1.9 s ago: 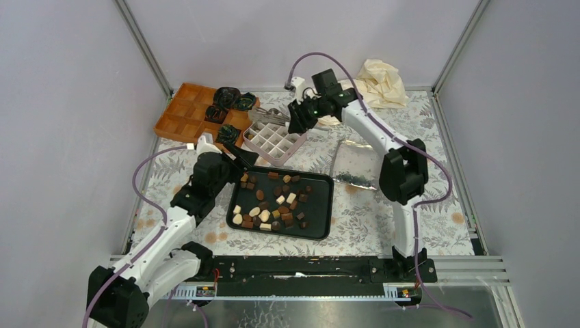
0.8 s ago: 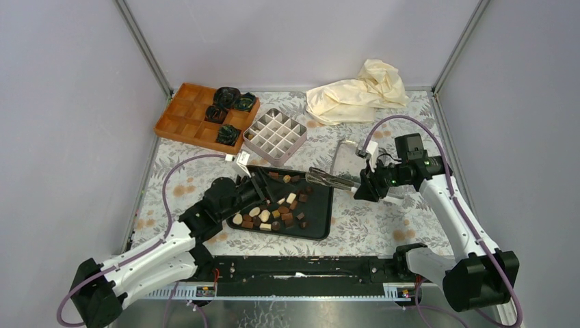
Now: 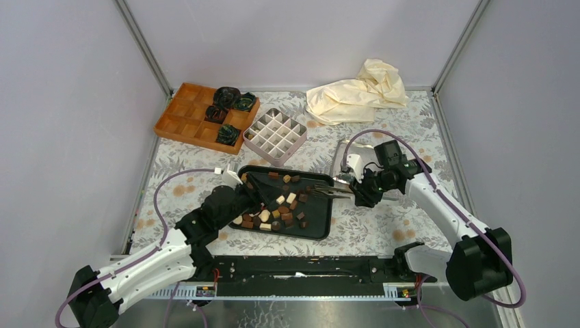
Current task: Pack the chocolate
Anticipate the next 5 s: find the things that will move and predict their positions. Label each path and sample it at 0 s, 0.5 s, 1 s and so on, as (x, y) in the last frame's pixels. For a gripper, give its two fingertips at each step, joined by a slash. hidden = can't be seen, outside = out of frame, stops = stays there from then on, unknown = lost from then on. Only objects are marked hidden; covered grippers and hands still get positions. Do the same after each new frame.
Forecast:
robot's left gripper: (276, 199)/(286, 193) (272, 194)/(283, 188) (270, 192)/(282, 186) (269, 193)/(280, 187) (268, 194)/(279, 188) (267, 193)/(278, 187) (257, 175)/(270, 167) (254, 155)/(261, 149) (254, 151)/(261, 144) (249, 148)/(256, 142) (248, 148)/(255, 141)
robot's right gripper: (356, 204)/(359, 197) (352, 203)/(356, 195) (349, 201)/(353, 192) (346, 200)/(349, 191) (345, 199)/(348, 190) (345, 198)/(348, 190) (349, 195)/(353, 188) (350, 200)/(354, 194) stops

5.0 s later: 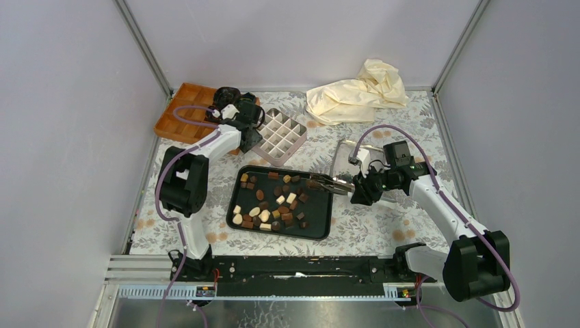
pink tin with white dividers: (275, 137) (275, 137) (275, 137) (276, 137) (279, 137) (285, 129) (288, 127) (290, 125) (293, 126) (298, 131) (301, 131)
robot's left gripper: (248, 148)/(256, 142) (248, 149)/(256, 142) (249, 150)/(256, 144) (252, 149)/(255, 145) (255, 146)/(255, 146) (258, 135)/(258, 135) (259, 129)/(259, 129) (259, 123)/(259, 123) (264, 121)/(264, 121) (272, 123)/(273, 123) (276, 122)/(276, 122)

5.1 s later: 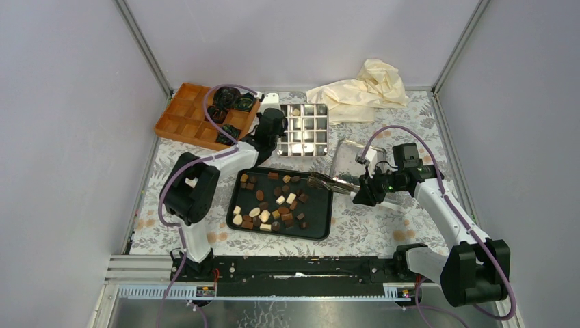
metal tongs: (353, 191) (353, 191) (353, 191) (353, 188) (352, 165) (345, 147) (339, 128) (337, 124) (337, 124) (337, 124) (339, 137)
dark chocolate piece: (312, 181) (312, 181) (313, 181) (313, 177) (313, 153) (311, 138) (309, 122) stops
robot's left gripper: (277, 122)/(277, 122) (278, 128)/(278, 128) (279, 135)/(279, 135) (269, 137)/(282, 134) (247, 134)/(270, 127) (244, 171)/(261, 165) (244, 177)/(258, 170) (246, 179)/(259, 171) stops
robot's right gripper: (353, 201)/(356, 195) (353, 201)/(356, 195) (353, 201)/(357, 195) (354, 199)/(357, 194) (353, 173)/(357, 167) (347, 138)/(352, 133) (336, 135)/(342, 131) stops

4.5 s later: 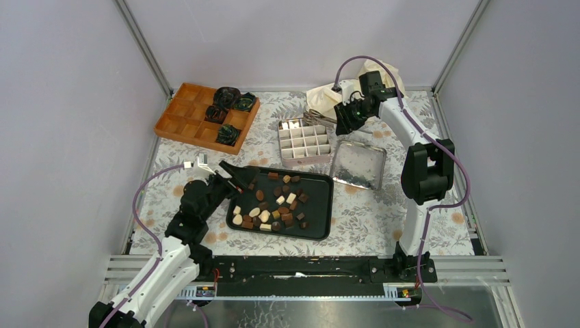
metal tongs: (337, 124) (339, 137) (342, 150) (351, 177) (349, 186) (342, 196) (345, 198) (341, 198) (341, 197) (346, 190) (354, 178)
brown square chocolate: (303, 198) (303, 198) (303, 198) (303, 198) (303, 198) (303, 198) (303, 198) (303, 198) (303, 196) (308, 185) (313, 168)
robot's left gripper: (249, 179)/(261, 171) (251, 179)/(262, 171) (252, 179)/(264, 171) (253, 179)/(265, 171) (257, 185)/(267, 178) (256, 189)/(267, 181) (258, 187)/(269, 179) stops
robot's right gripper: (336, 133)/(342, 129) (336, 133)/(342, 129) (342, 159)/(347, 154) (351, 187)/(355, 180) (351, 196)/(354, 188) (347, 205)/(349, 197) (351, 208)/(353, 199) (348, 209)/(351, 199) (347, 207)/(350, 198) (346, 207)/(349, 200) (354, 189)/(358, 183)

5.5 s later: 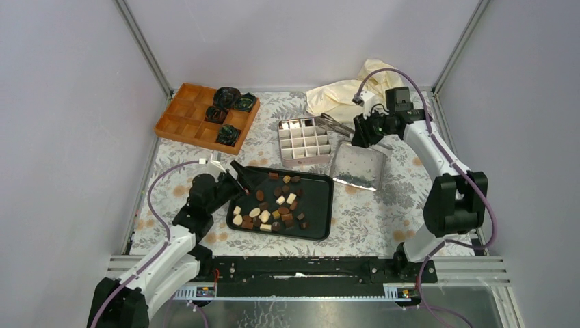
metal tongs: (355, 135) (351, 127) (348, 127) (347, 127) (350, 133) (362, 156) (367, 165) (367, 165) (367, 166) (370, 151) (373, 137)
pink tin with white dividers: (305, 141) (305, 141) (305, 141) (305, 141) (305, 141) (305, 141) (305, 141) (305, 141) (304, 141) (302, 135) (299, 129)
dark chocolate piece: (308, 123) (308, 123) (308, 123) (308, 123) (308, 123) (308, 123) (308, 123) (308, 123) (308, 123) (306, 116) (304, 109)
brown square chocolate: (319, 121) (320, 117) (319, 119) (318, 120) (318, 122) (318, 122) (318, 122) (318, 122) (318, 122) (318, 114) (317, 106)
robot's left gripper: (260, 184)/(271, 176) (260, 184)/(270, 176) (259, 184)/(270, 177) (259, 184)/(270, 176) (258, 176)/(270, 168) (261, 153)/(281, 148) (270, 138)/(283, 136) (276, 132)/(282, 132) (279, 134)/(280, 134) (277, 130)/(277, 130) (272, 117)/(272, 117)
robot's right gripper: (352, 143)/(357, 138) (351, 134)/(357, 131) (348, 136)/(353, 132) (346, 136)/(353, 131) (347, 140)/(353, 136) (361, 173)/(367, 168) (365, 174)/(371, 170) (365, 175)/(371, 171) (365, 175)/(371, 171) (366, 175)/(371, 171) (372, 147)/(376, 142)

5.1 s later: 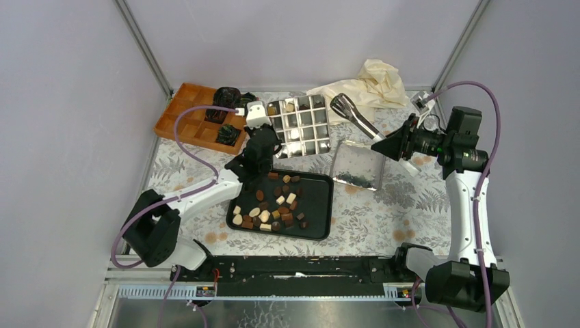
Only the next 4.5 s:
metal tongs: (373, 133) (375, 133) (376, 133) (376, 135) (376, 138) (376, 140) (376, 140) (376, 150) (370, 173) (350, 190)
pink tin with white dividers: (298, 127) (295, 127) (295, 123) (299, 129) (303, 136) (306, 142) stops
dark chocolate piece: (304, 107) (299, 109) (298, 103) (301, 109) (304, 117) (306, 123) stops
brown square chocolate: (317, 104) (315, 106) (312, 99) (313, 106) (315, 115) (316, 121) stops
robot's left gripper: (270, 123)/(270, 123) (267, 126)/(267, 126) (268, 125)/(268, 125) (277, 130)/(277, 130) (277, 135)/(277, 135) (278, 137)/(279, 137) (270, 136)/(284, 131) (251, 140)/(275, 133) (244, 162)/(264, 157) (236, 170)/(254, 167)
robot's right gripper: (373, 146)/(376, 141) (374, 146)/(378, 142) (375, 145)/(379, 141) (375, 148)/(379, 145) (374, 150)/(378, 146) (374, 151)/(378, 147) (374, 151)/(378, 148) (375, 159)/(379, 155) (370, 184)/(374, 178) (352, 203)/(354, 194)

